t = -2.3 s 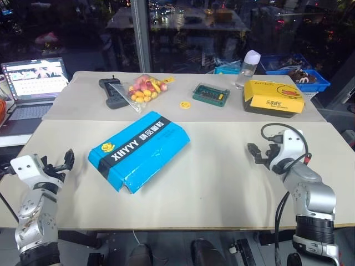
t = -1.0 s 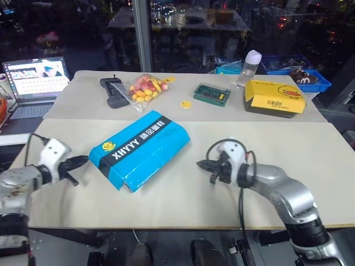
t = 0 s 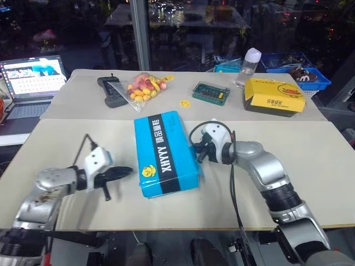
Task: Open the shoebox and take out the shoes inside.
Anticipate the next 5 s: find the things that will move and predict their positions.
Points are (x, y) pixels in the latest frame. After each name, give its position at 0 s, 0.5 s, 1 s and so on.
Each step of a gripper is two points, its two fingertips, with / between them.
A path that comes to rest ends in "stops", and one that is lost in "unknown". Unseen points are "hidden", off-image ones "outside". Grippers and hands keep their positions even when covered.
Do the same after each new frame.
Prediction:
blue shoebox: (167, 155) (168, 154) (163, 154) (151, 156) (138, 158) (130, 161) (129, 161) (129, 161) (129, 161) (133, 160) (136, 159)
cream patterned child's shoe: hidden hidden hidden hidden hidden (157, 160) (157, 160) (157, 160) (157, 160) (164, 158) (168, 156)
cream patterned child's shoe: hidden hidden hidden hidden hidden (133, 165) (133, 165) (133, 165) (133, 165) (142, 162) (145, 161)
left gripper: (133, 169)/(131, 171) (109, 195)/(108, 197) (117, 221)/(116, 224) (118, 225)/(117, 228) (117, 226)/(116, 229) (109, 229)/(108, 232) (106, 181)/(105, 184) (106, 162)/(105, 164) (108, 164)/(107, 167) stops
right gripper: (190, 146)/(192, 149) (192, 151)/(194, 153) (188, 152)/(189, 154) (160, 136)/(161, 138) (126, 116)/(128, 118) (104, 100)/(106, 102) (137, 124)/(141, 120) (148, 146)/(154, 136) (139, 160)/(146, 147) (149, 161)/(156, 156) (155, 157)/(159, 155)

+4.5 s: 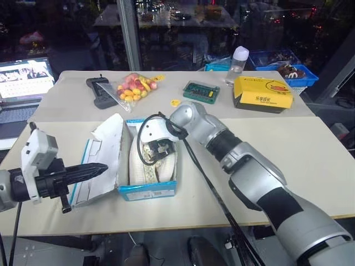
blue shoebox: (133, 160) (136, 159) (139, 159) (139, 156) (141, 153) (147, 150) (156, 146) (142, 149) (136, 150) (139, 149) (148, 148)
cream patterned child's shoe: (164, 158) (168, 156) (166, 150) (160, 142) (152, 124) (178, 109) (226, 98) (242, 131) (246, 141) (252, 141) (255, 143)
cream patterned child's shoe: (142, 162) (145, 161) (145, 160) (143, 158) (141, 158) (150, 155) (166, 151) hidden hidden hidden (160, 149)
left gripper: (108, 166)/(107, 168) (108, 165)/(106, 167) (107, 167)/(106, 169) (106, 168)/(105, 170) (106, 168)/(105, 170) (108, 167)/(107, 169) (109, 165)/(108, 167) (112, 162)/(111, 164) (114, 161)/(113, 164) (117, 161)/(116, 163) (119, 160)/(117, 163)
right gripper: (149, 161)/(156, 156) (155, 157)/(159, 155) (151, 143)/(153, 141) (143, 128)/(145, 126) (145, 108)/(146, 106) (180, 93)/(182, 91) (234, 84)/(236, 81) (245, 125)/(247, 122) (238, 97)/(251, 92) (183, 112)/(199, 101) (168, 146)/(181, 132)

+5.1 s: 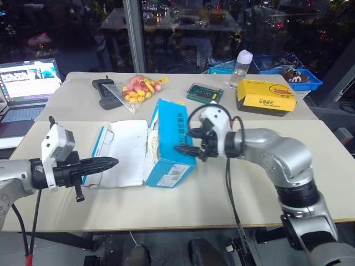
blue shoebox: (151, 147) (158, 150) (160, 150) (163, 150) (165, 150) (166, 150) (163, 149) (160, 149) stops
cream patterned child's shoe: (254, 143) (240, 140) (246, 141) (249, 141) (252, 142) stops
cream patterned child's shoe: (160, 149) (167, 151) (170, 151) (172, 151) (174, 150) (178, 146) (189, 123) (201, 100) (219, 119) (225, 152) (226, 158)
left gripper: (119, 160)/(118, 163) (122, 160)/(121, 162) (122, 160)/(121, 163) (124, 160)/(123, 163) (127, 160)/(126, 163) (128, 160)/(127, 163) (127, 161)/(126, 163) (127, 161)/(126, 163) (129, 162)/(128, 165) (133, 161)/(132, 164) (126, 144)/(125, 146)
right gripper: (174, 147)/(186, 133) (192, 176)/(205, 165) (202, 136)/(214, 120) (195, 145)/(202, 129) (188, 153)/(191, 139) (185, 148)/(187, 140) (200, 121)/(201, 115) (214, 94)/(216, 90) (260, 92)/(262, 90) (263, 112)/(265, 110) (267, 115)/(270, 114)

